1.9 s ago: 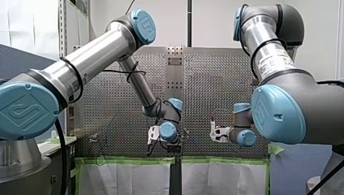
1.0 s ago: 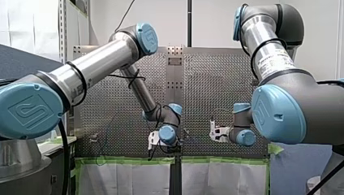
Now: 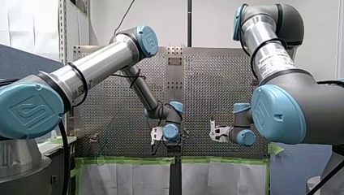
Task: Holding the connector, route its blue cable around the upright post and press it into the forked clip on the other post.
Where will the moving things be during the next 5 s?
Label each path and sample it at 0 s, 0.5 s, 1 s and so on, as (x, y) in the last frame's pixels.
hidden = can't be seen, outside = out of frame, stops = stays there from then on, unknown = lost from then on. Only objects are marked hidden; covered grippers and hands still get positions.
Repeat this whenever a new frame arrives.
robot's left gripper: (175, 137) (175, 137) (176, 140) (181, 138) (182, 136) (183, 135) (183, 134) (182, 134) (180, 135) stops

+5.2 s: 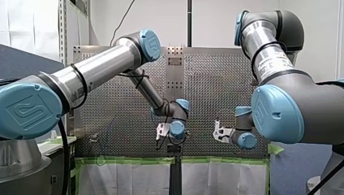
robot's left gripper: (180, 134) (180, 132) (178, 129) (178, 131) (173, 132) (172, 131) (172, 131) (172, 132) (176, 131) (172, 135) (177, 133)
robot's right gripper: (225, 132) (226, 131) (228, 130) (229, 129) (231, 128) stops

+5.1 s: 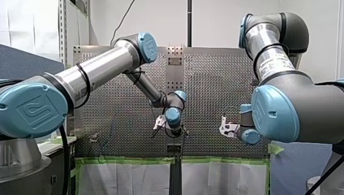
robot's left gripper: (178, 132) (178, 134) (178, 135) (178, 132) (181, 135) (180, 131) (183, 131) (187, 127) (188, 127) (192, 128) (186, 132)

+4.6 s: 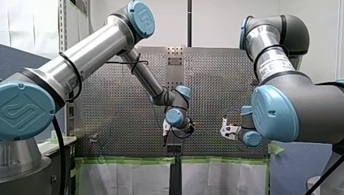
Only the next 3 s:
robot's left gripper: (191, 128) (185, 132) (182, 132) (181, 132) (181, 131) (184, 124) (180, 116)

